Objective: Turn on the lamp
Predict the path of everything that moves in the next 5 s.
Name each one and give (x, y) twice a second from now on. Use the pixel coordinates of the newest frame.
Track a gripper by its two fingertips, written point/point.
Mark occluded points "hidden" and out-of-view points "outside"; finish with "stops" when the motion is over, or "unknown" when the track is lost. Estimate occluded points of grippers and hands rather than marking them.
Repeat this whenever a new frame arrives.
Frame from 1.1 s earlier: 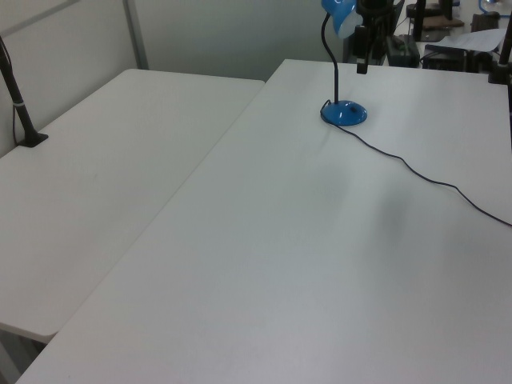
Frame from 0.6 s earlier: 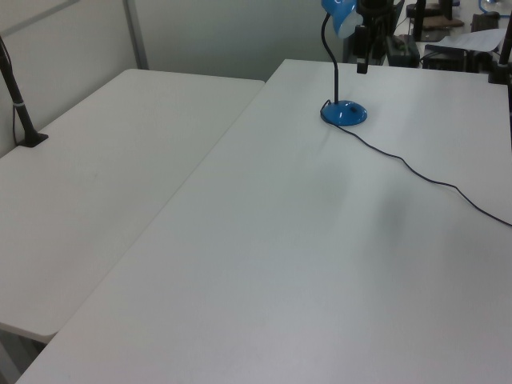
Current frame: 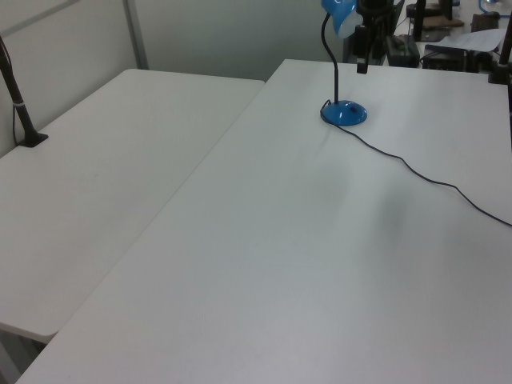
gripper: (377, 59)/(363, 73) (376, 60)/(364, 73) (371, 70)/(368, 73) (370, 72)/(370, 72) (370, 71)/(370, 72) (377, 68)/(377, 68) (388, 71)/(388, 71) (400, 78)/(400, 78) (399, 93)/(399, 93) (377, 93)/(377, 93) (364, 95)/(364, 96)

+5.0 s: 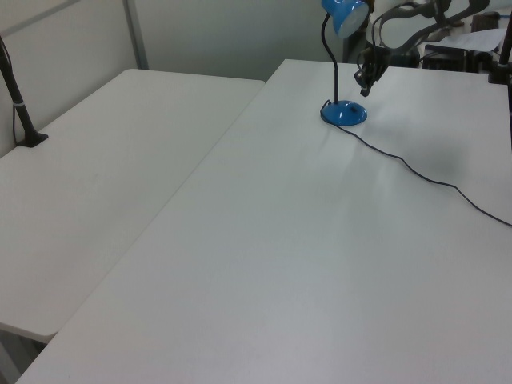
gripper: (364, 95)/(364, 96) (357, 101)/(357, 101) (354, 105)/(354, 105) (353, 104)/(353, 104) (353, 106)/(353, 106) (352, 106)/(351, 106) (353, 99)/(353, 99) (358, 90)/(358, 90) (370, 80)/(369, 81) (375, 72)/(371, 79) (378, 62)/(369, 80)

